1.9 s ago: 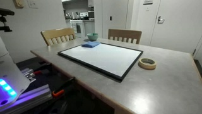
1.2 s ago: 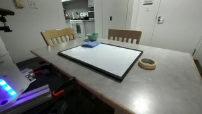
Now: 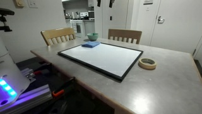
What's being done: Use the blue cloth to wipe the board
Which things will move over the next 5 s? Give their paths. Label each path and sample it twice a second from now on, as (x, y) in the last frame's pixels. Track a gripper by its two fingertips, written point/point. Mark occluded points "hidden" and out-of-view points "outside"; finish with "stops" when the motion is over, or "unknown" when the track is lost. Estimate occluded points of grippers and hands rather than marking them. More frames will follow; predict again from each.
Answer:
gripper: (111, 8)/(100, 7) (111, 10)/(101, 10) (104, 24)/(95, 23) (101, 31)/(93, 28) (99, 37)/(91, 34) (98, 40)/(90, 36) (98, 40)/(91, 37) (99, 43)/(92, 40) (97, 45)/(90, 42) (97, 45)/(91, 43) (96, 45)/(94, 44)

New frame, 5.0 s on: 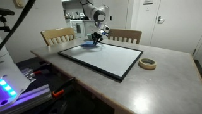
blue cloth: (90, 44) (90, 43) (90, 42) (91, 42) (93, 43) (95, 44) (99, 45) (105, 47) (114, 49) (121, 51) (128, 54)
gripper: (96, 45)/(94, 44) (95, 44)/(95, 44) (94, 43)/(94, 43) (95, 44)/(95, 43) (97, 44)/(97, 44) (101, 45)/(101, 45) (105, 47)/(105, 46) (111, 48)/(111, 48) (121, 51)/(121, 51) (128, 53)/(128, 53) (136, 56)/(136, 56)

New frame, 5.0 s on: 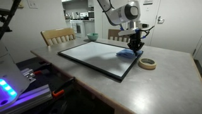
blue cloth: (128, 54) (133, 53) (138, 46) (135, 50) (129, 58) (123, 58) (115, 54) (106, 51) (99, 49) (95, 47) (93, 46)
gripper: (136, 56)/(136, 56) (141, 52)/(141, 52) (143, 38)/(143, 38) (142, 40)/(142, 40) (124, 54)/(124, 54) (119, 56)/(119, 56) (112, 52)/(112, 52) (103, 49)/(102, 49) (96, 48)/(96, 47) (92, 47)/(92, 46) (91, 46)/(91, 45)

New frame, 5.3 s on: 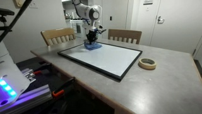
blue cloth: (92, 46) (89, 45) (87, 44) (85, 44) (81, 42) (75, 39) (67, 39) (64, 43) (67, 46) (74, 48) (79, 49)
gripper: (90, 45)/(90, 45) (87, 44)/(87, 44) (84, 43)/(84, 43) (83, 43)/(83, 43) (80, 39)/(80, 39) (76, 33)/(76, 33) (67, 33)/(67, 33) (63, 39)/(63, 39) (69, 44)/(68, 44) (80, 47)/(80, 47) (85, 49)/(85, 49)

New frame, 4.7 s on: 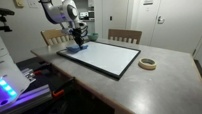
blue cloth: (76, 48) (80, 49) (84, 50) (87, 50) (90, 52) (94, 54) (100, 56) (106, 58) (113, 59) (119, 58) (126, 56)
gripper: (82, 49)/(82, 49) (87, 50)/(86, 50) (90, 50)/(90, 50) (92, 51)/(92, 51) (94, 52)/(93, 52) (99, 55)/(98, 55) (107, 57)/(107, 57) (115, 58)/(114, 58) (122, 58)/(122, 58) (126, 52)/(126, 52) (135, 42)/(134, 42)

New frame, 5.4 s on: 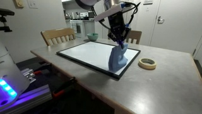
blue cloth: (118, 59) (113, 62) (107, 65) (102, 64) (97, 60) (90, 57) (84, 55) (79, 54) (77, 52) (74, 50) (71, 50)
gripper: (123, 47)/(123, 48) (112, 56)/(112, 56) (103, 62)/(103, 61) (98, 61)/(97, 61) (93, 58)/(92, 58) (87, 56)/(87, 56) (80, 54)/(80, 54) (76, 52)/(76, 52) (74, 51)/(74, 51) (72, 49)/(72, 49) (69, 49)/(68, 49)

